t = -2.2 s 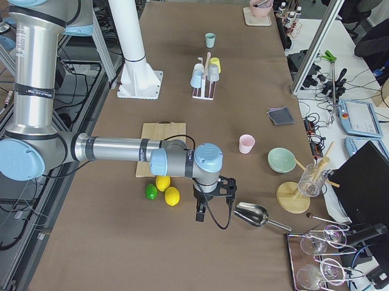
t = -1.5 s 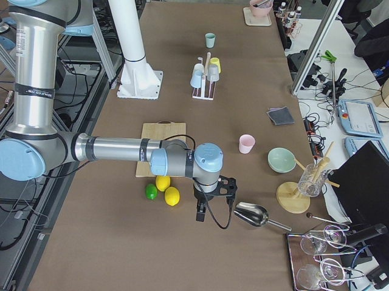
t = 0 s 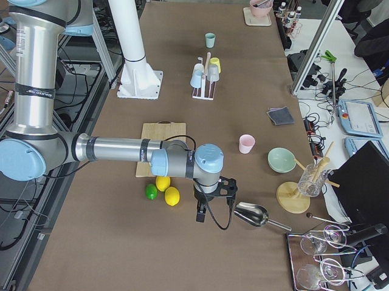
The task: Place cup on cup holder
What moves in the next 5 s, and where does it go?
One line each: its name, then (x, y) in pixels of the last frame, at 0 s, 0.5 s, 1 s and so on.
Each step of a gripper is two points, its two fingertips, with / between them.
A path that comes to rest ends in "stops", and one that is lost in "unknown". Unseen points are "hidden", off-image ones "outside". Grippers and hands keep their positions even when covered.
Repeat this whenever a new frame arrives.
robot's left gripper: outside outside outside outside outside/(217, 3) (227, 10)/(226, 17) (221, 26)/(218, 34) (220, 32)/(215, 38) (221, 34)/(215, 39) stops
robot's right gripper: (204, 197)/(201, 218) (204, 198)/(202, 219) (205, 197)/(202, 219) (207, 196)/(205, 217) (225, 185)/(224, 206) (246, 155)/(248, 172) (260, 131)/(266, 146) (260, 122)/(267, 135) (258, 122)/(266, 135) (260, 124)/(269, 137) (255, 127)/(264, 139)

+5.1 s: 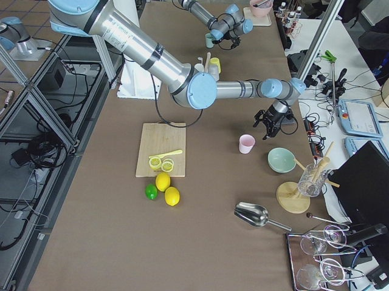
robot's left gripper: (219, 35)/(212, 41) (218, 37)/(211, 43) (215, 36)/(208, 41) (213, 36)/(206, 41) (212, 36)/(205, 42) (213, 35)/(205, 41) (213, 35)/(205, 40) (212, 34)/(204, 39) stops
robot's right gripper: (254, 127)/(263, 139) (250, 128)/(260, 139) (246, 131)/(257, 141) (244, 134)/(256, 144) (241, 137)/(253, 146) (240, 138)/(252, 147) (240, 139)/(251, 149) (239, 141)/(251, 151) stops

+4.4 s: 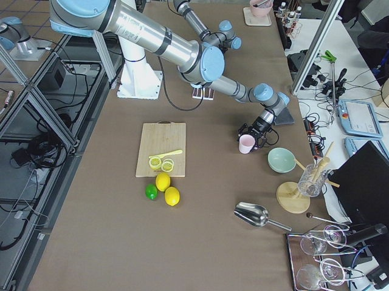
pink cup: (246, 144) (246, 143) (245, 142) (252, 134) (262, 119) (267, 104) (267, 96) (260, 93) (254, 91) (249, 82) (244, 72)
mint green cup: hidden hidden hidden hidden (224, 34) (217, 32) (211, 32) (204, 34) (198, 35) (196, 40) (194, 44)
robot's left gripper: (210, 33)/(203, 38) (210, 33)/(203, 37) (209, 33)/(203, 37) (214, 29)/(209, 32) (222, 33)/(217, 38) (217, 34)/(211, 38) (215, 33)/(209, 35) (213, 32)/(206, 35) (203, 39)/(196, 44) (197, 42)/(191, 47) (198, 46)/(191, 51)
robot's right gripper: (237, 142)/(250, 151) (236, 142)/(249, 151) (237, 143)/(248, 151) (241, 139)/(250, 146) (256, 118)/(266, 125) (265, 100)/(276, 107) (262, 98)/(273, 104) (255, 96)/(264, 103) (253, 86)/(262, 92) (250, 76)/(259, 83) (246, 66)/(254, 73)

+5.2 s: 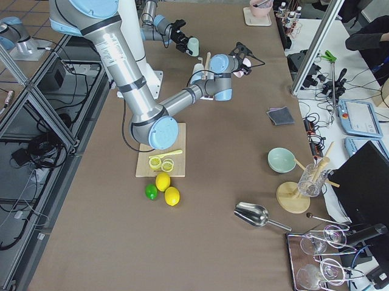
pink cup: (242, 68) (232, 70) (228, 68) (227, 63) hidden hidden hidden hidden hidden hidden (212, 79)
mint green cup: (193, 47) (197, 48) (199, 50) (200, 53) (201, 54) (200, 55) (200, 58) (199, 61) stops
robot's left gripper: (199, 49)/(192, 54) (203, 50)/(197, 55) (205, 53)/(200, 58) (206, 55)/(201, 60) (206, 56)/(201, 61) (206, 56)/(201, 61) (206, 56)/(199, 62) (205, 53)/(198, 59) (200, 47)/(192, 52) (200, 41)/(191, 46) (215, 38)/(206, 42)
robot's right gripper: (242, 62)/(250, 69) (228, 66)/(237, 73) (226, 63)/(235, 69) (225, 56)/(235, 62) (216, 55)/(226, 61) (216, 57)/(226, 62) (217, 59)/(227, 64) (215, 60)/(224, 65) (212, 61)/(221, 66) stops

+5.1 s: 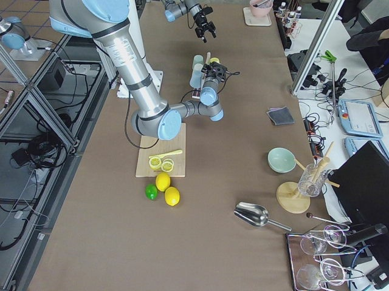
robot's left gripper: (217, 35)/(209, 40) (221, 14)/(218, 19) outside outside outside outside outside stops
robot's right gripper: (211, 64)/(221, 68) (211, 64)/(220, 69) (211, 63)/(222, 68) (212, 61)/(226, 68) (231, 59)/(244, 67) (249, 61)/(261, 71) (247, 79)/(255, 91) (239, 103)/(243, 115) (237, 130)/(236, 143) (228, 157)/(227, 172) (215, 179)/(214, 199)

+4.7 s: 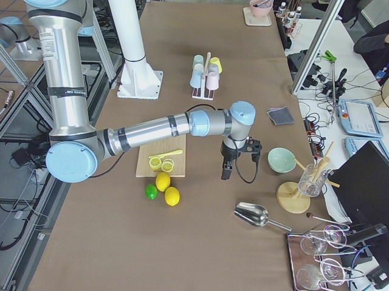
robot's right gripper: (224, 164)/(222, 182) (209, 185)/(208, 206) (204, 191)/(203, 213) (205, 194)/(204, 216) (208, 196)/(207, 219) (211, 193)/(209, 215) stops

